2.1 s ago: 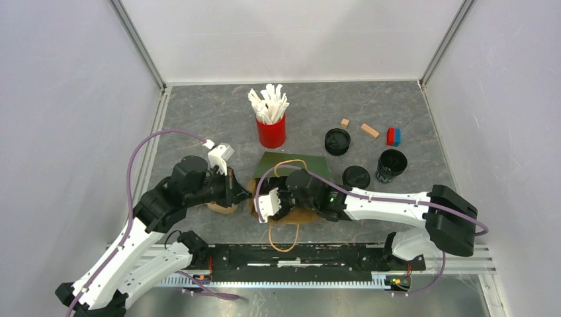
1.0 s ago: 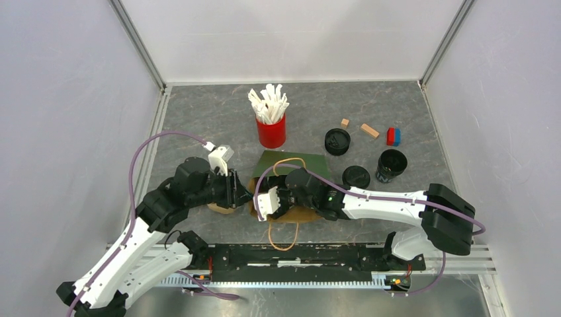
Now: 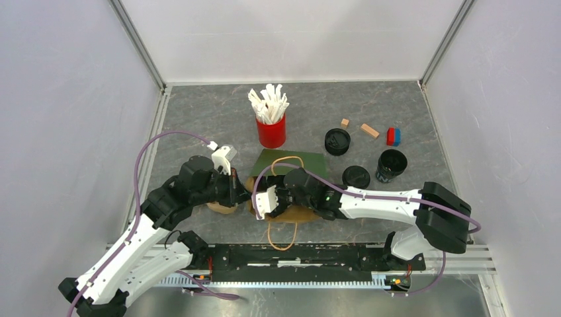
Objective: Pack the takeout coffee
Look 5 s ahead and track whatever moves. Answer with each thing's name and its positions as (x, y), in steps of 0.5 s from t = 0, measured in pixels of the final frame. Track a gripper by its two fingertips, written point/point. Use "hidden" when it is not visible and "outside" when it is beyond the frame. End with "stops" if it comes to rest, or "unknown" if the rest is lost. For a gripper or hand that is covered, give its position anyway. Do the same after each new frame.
robot's right gripper: (274, 192)/(270, 170) (273, 192)/(270, 168) (275, 194)/(272, 169) (275, 194)/(272, 169) (274, 192)/(272, 167) (273, 190)/(272, 173) (271, 186)/(271, 181) (270, 184)/(270, 182) (269, 181)/(269, 179) (266, 181)/(266, 179) (266, 176)/(266, 174)

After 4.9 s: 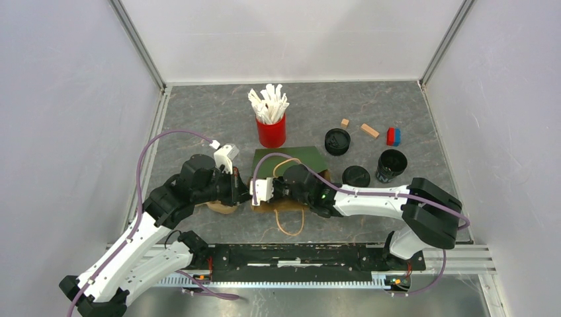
robot's right gripper: (266, 176)/(266, 174) (266, 174)/(266, 173) (266, 175)/(266, 173) (268, 182)/(268, 177) (267, 191)/(266, 174) (261, 166)/(273, 133) (313, 114)/(343, 104) (348, 167)/(371, 164) (345, 170)/(368, 167) stops

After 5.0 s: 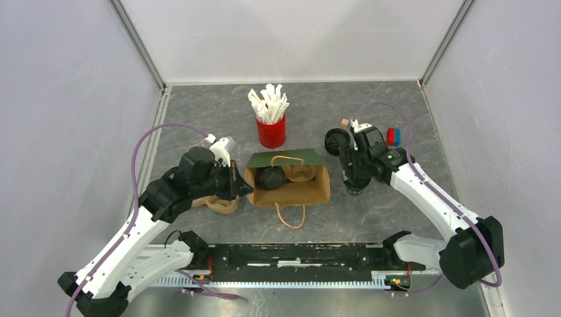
black lidded cup with lettering: (356, 180) (359, 179) (359, 178) (360, 178) (360, 178) (360, 165) (353, 140) (332, 150) (320, 170) (303, 179) (303, 178)
robot's right gripper: (346, 174)/(369, 170) (346, 174)/(371, 169) (348, 174)/(374, 169) (350, 177)/(373, 171) (350, 176)/(372, 171) (352, 167)/(373, 160) (347, 138)/(369, 126) (337, 156)/(351, 137) (330, 176)/(340, 156) (305, 187)/(314, 164) (292, 194)/(294, 166)

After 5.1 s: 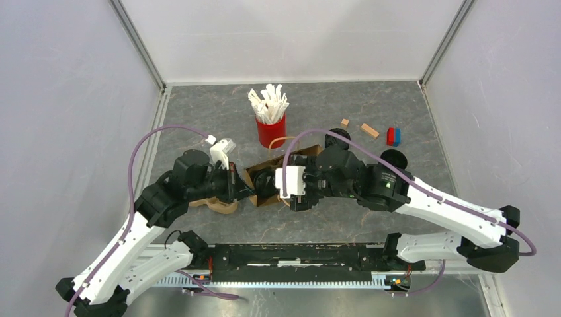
green paper bag: (288, 173) (288, 179) (288, 181) (290, 182) stops
robot's left gripper: (255, 192)/(255, 192) (254, 193)/(254, 193) (253, 195)/(253, 195) (256, 196)/(256, 196) (257, 196)/(257, 196) (258, 198)/(258, 198) (259, 200)/(259, 200) stops
robot's right gripper: (292, 193)/(292, 166) (297, 191)/(293, 166) (302, 195)/(297, 173) (303, 193)/(298, 171) (303, 191)/(298, 169) (304, 193)/(298, 172) (308, 195)/(302, 174) (309, 193)/(304, 172) (307, 189)/(303, 169) stops

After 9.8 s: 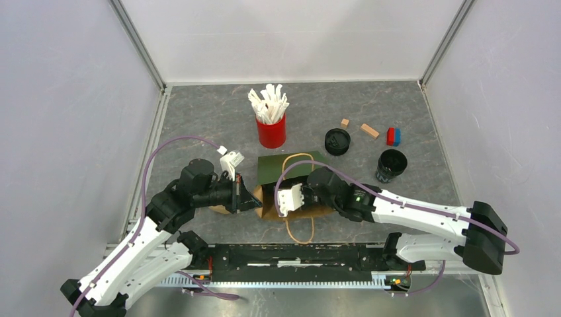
green paper bag: (294, 186) (294, 183) (294, 182) (293, 181) (294, 180) (295, 180) (296, 179) (297, 175) (297, 170) (295, 166) (290, 165)
black lidded cup with lettering: (302, 181) (302, 178) (302, 176) (301, 175) (301, 174) (302, 174) (304, 173) (306, 172) (306, 171) (307, 169) (301, 166)
robot's left gripper: (262, 204)/(262, 204) (262, 203)/(262, 203) (262, 203)/(262, 203) (262, 203)/(262, 203) (262, 203)/(262, 203) (263, 203)/(263, 203) (265, 200)/(265, 200) (267, 194)/(267, 194) (266, 191)/(266, 191) (262, 181)/(262, 181) (260, 174)/(260, 174)
robot's right gripper: (302, 182)/(302, 178) (303, 179)/(303, 177) (303, 176)/(303, 174) (302, 175)/(302, 174) (305, 177)/(305, 175) (303, 178)/(303, 176) (302, 178)/(303, 175) (304, 172)/(305, 167) (314, 157)/(316, 152) (319, 154)/(321, 150) (322, 151)/(325, 147)

